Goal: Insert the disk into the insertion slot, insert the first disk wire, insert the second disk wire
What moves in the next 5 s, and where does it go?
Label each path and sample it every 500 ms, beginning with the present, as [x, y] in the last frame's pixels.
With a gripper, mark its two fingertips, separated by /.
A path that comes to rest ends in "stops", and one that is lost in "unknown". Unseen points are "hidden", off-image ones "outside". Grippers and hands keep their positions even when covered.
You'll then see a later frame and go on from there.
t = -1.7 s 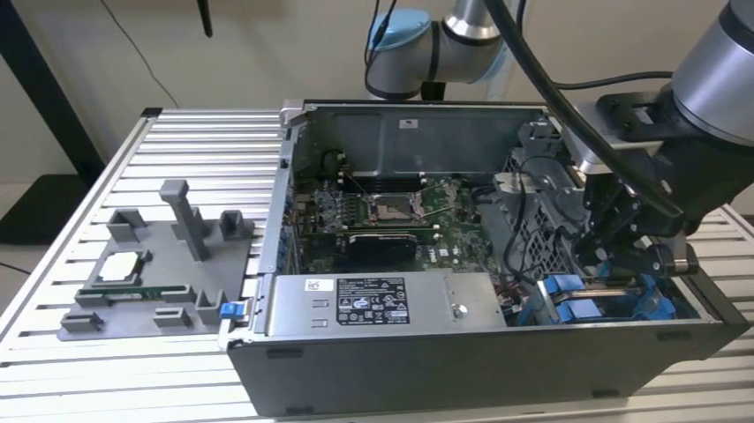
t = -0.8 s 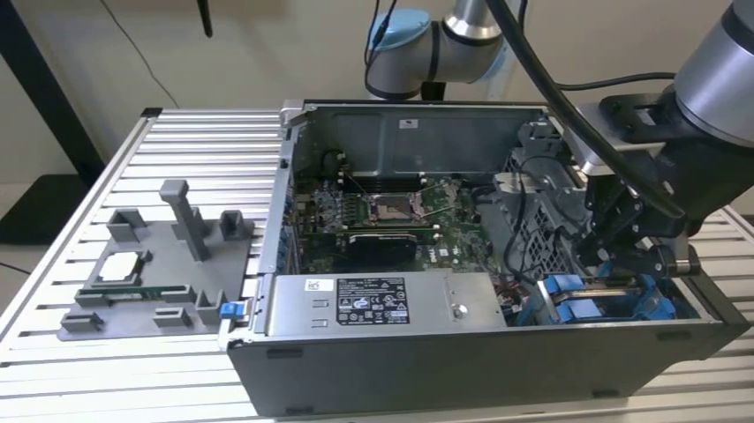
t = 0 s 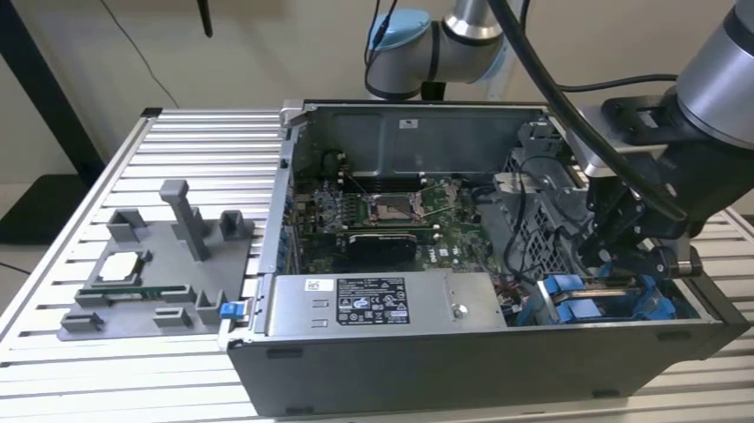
black disk wire: [560, 240] [561, 240] [563, 240] [565, 240] [567, 241] [568, 241] [570, 242] [572, 243] [574, 241] [576, 239] [579, 237]
gripper: [590, 256]/[590, 256] [591, 256]/[591, 256] [593, 256]/[593, 256] [596, 257]/[596, 257] [598, 260]/[598, 260] [600, 265]/[600, 265] [602, 266]/[602, 266] [603, 267]/[603, 267] [603, 268]/[603, 268] [604, 264]/[604, 264] [613, 251]/[613, 251]

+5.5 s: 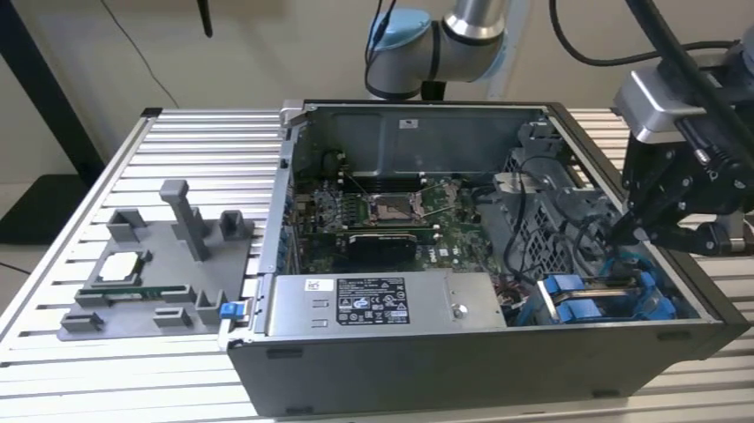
gripper: [621, 237]/[621, 237] [623, 233]/[623, 233] [612, 184]/[652, 265] [611, 188]/[649, 269] [610, 186]/[647, 267] [611, 180]/[647, 260] [610, 178]/[647, 258] [606, 177]/[643, 254] [606, 182]/[644, 259] [613, 184]/[653, 261] [628, 190]/[669, 269]

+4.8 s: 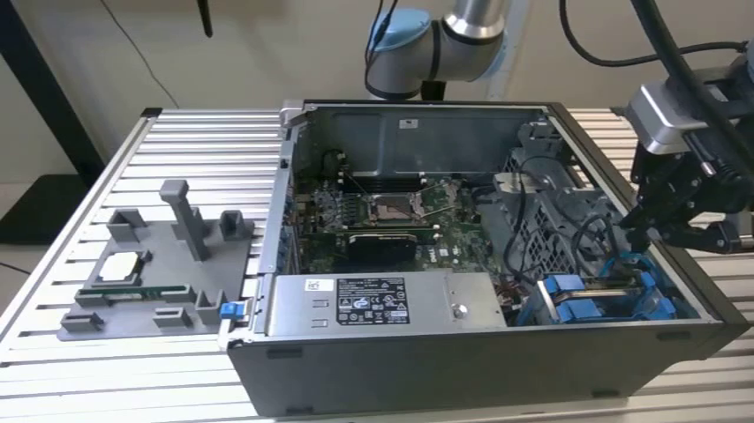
gripper: [621, 187]/[662, 264] [630, 195]/[672, 274] [629, 200]/[670, 279] [632, 205]/[666, 284] [633, 207]/[665, 286] [633, 207]/[664, 286] [640, 250]/[640, 250] [640, 250]/[640, 250] [640, 250]/[640, 250] [639, 248]/[639, 248] [637, 239]/[637, 239]

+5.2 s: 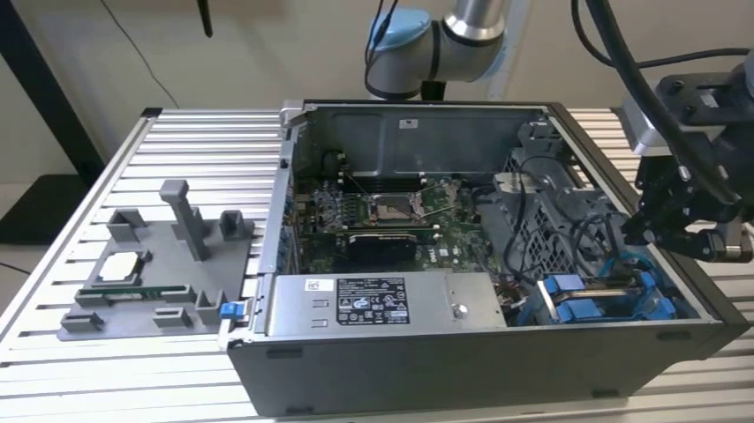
black disk wire: [581, 229] [574, 225] [567, 220] [561, 218] [557, 217] [552, 216] [550, 216] [551, 218] [553, 221] stops
gripper: [634, 235]/[634, 235] [627, 223]/[627, 223] [620, 210]/[620, 210] [614, 197]/[614, 197] [603, 188]/[603, 188] [590, 189]/[590, 189] [587, 195]/[587, 195] [588, 202]/[588, 202] [593, 209]/[593, 209] [596, 213]/[596, 213] [594, 220]/[594, 220]

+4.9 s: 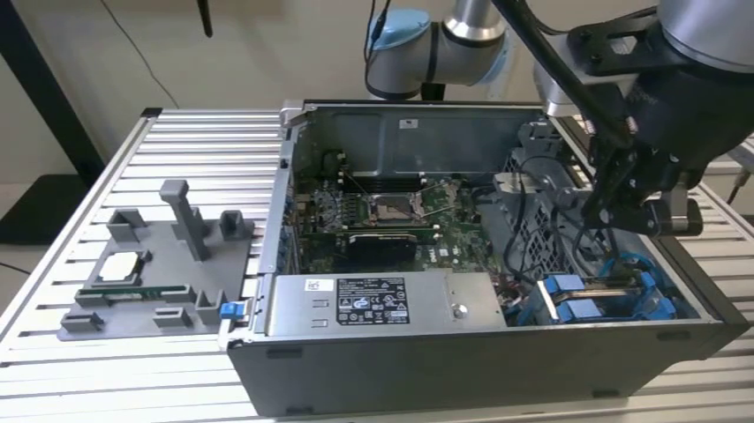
gripper: [595, 218]/[595, 218] [592, 225]/[592, 225] [590, 229]/[590, 229] [590, 230]/[590, 230] [589, 232]/[589, 232] [589, 232]/[589, 232] [589, 233]/[589, 233] [588, 233]/[588, 233] [587, 238]/[587, 238] [588, 244]/[588, 244] [594, 252]/[594, 252]

